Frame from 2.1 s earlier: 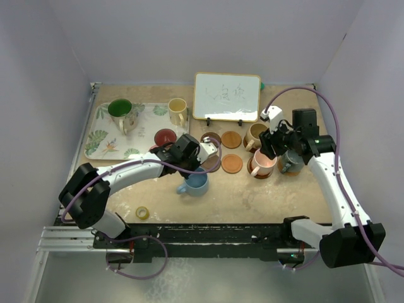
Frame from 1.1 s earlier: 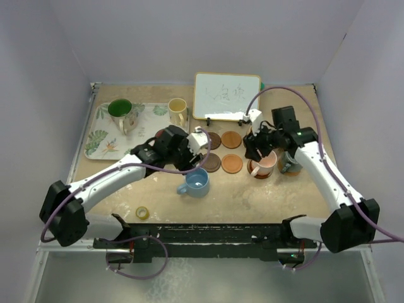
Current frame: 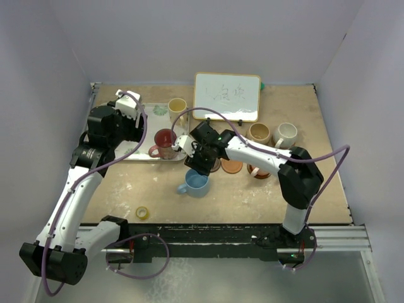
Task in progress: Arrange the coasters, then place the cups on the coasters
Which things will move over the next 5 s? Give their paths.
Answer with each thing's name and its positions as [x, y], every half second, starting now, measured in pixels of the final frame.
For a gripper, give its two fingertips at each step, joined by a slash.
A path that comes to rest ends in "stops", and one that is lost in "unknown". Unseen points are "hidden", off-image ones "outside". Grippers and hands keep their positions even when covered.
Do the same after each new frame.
light blue mug: [195, 182] [196, 184] [201, 184] [212, 169] [222, 151] [229, 136] [230, 136] stops
robot's right gripper: [200, 173]/[204, 162] [201, 175]/[202, 171] [204, 172]/[205, 171] [214, 158]/[214, 156] [228, 128]/[228, 126] [229, 124]/[229, 123] [232, 124]/[232, 123] [232, 127]/[232, 126] [232, 126]/[232, 125] [232, 121]/[233, 120] [232, 124]/[232, 123]

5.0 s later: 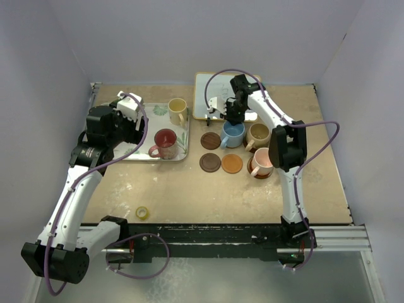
yellow mug: [178, 112] [178, 112] [178, 112] [178, 112] [178, 112] [178, 112] [179, 110] [180, 106] [203, 112] [229, 149] [233, 160]
robot's left gripper: [128, 120]/[147, 129] [128, 120]/[146, 129] [130, 115]/[147, 124] [145, 103]/[162, 109] [165, 100]/[179, 103] [170, 107]/[175, 109] [172, 106]/[173, 106] [174, 99]/[175, 99] [197, 99]/[198, 100] [226, 137]/[228, 139] [231, 150]/[232, 151]
robot's right gripper: [232, 124]/[232, 123] [232, 126]/[232, 121] [234, 113]/[236, 103] [245, 128]/[252, 117] [256, 155]/[267, 144] [258, 154]/[269, 143] [258, 153]/[269, 143] [264, 151]/[278, 141] [272, 146]/[293, 136] [278, 145]/[302, 137] [279, 145]/[303, 137]

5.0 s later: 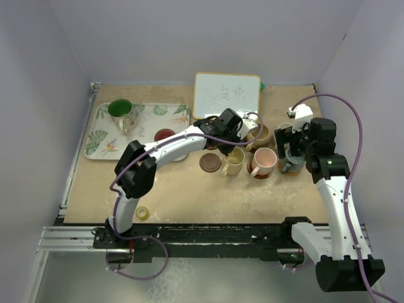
robot's left gripper: [231, 150]/[232, 152] [233, 148]/[234, 150] [233, 148]/[234, 149] [231, 146]/[232, 148] [232, 144]/[235, 148] [234, 136]/[239, 143] [211, 114]/[217, 121] [143, 90]/[156, 96] [111, 101]/[126, 104] [109, 104]/[126, 106] [103, 103]/[116, 104]

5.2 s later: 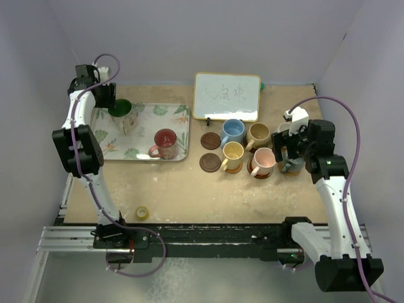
floral mug with green interior: [123, 116] [123, 117] [123, 117] [123, 118] [122, 117] [131, 107] [168, 102] [199, 117] [203, 128] [205, 131] [206, 134]
robot's left gripper: [104, 106]/[116, 107] [110, 113]/[116, 114] [112, 112]/[114, 112] [112, 113]/[114, 113] [113, 114]/[114, 114] [114, 98]/[116, 99] [163, 87]/[164, 88] [195, 108]/[196, 109] [199, 117]/[200, 119] [200, 121]/[201, 122] [202, 124]/[203, 125]

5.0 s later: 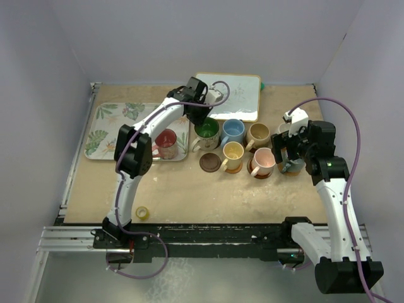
dark pink patterned mug: [165, 144] [165, 144] [165, 144] [165, 144] [165, 144] [165, 144] [165, 144] [165, 144] [165, 144] [166, 145] [184, 156]
robot's left gripper: [202, 124]/[203, 125] [205, 123]/[206, 124] [205, 124]/[206, 125] [206, 120]/[209, 123] [198, 111]/[203, 116] [166, 110]/[174, 117] [154, 124]/[163, 130] [156, 134]/[164, 139] [161, 136]/[163, 137] [160, 136]/[161, 136] [180, 146]/[181, 147]

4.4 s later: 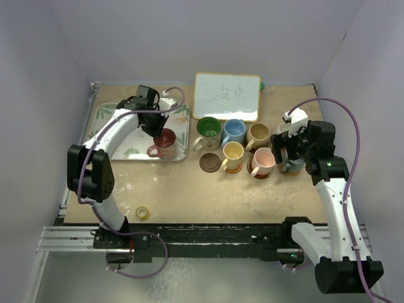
dark pink patterned mug: [163, 144] [182, 154] [198, 163] [208, 162] [209, 158] stops
robot's left gripper: [160, 136]/[161, 137] [177, 143]/[178, 144] [195, 153]/[196, 154] [204, 151]/[205, 152] [206, 149]/[207, 150] [206, 147]/[207, 149] [206, 147]/[207, 148] [207, 144]/[209, 146] [206, 139]/[209, 143] [174, 112]/[185, 119] [124, 104]/[149, 110]
robot's right gripper: [273, 149]/[295, 140] [274, 149]/[297, 140] [275, 150]/[297, 141] [275, 150]/[297, 141] [275, 150]/[297, 141] [275, 150]/[297, 141] [275, 150]/[297, 141] [275, 150]/[297, 141] [275, 150]/[297, 141] [275, 145]/[297, 136] [279, 128]/[302, 119]

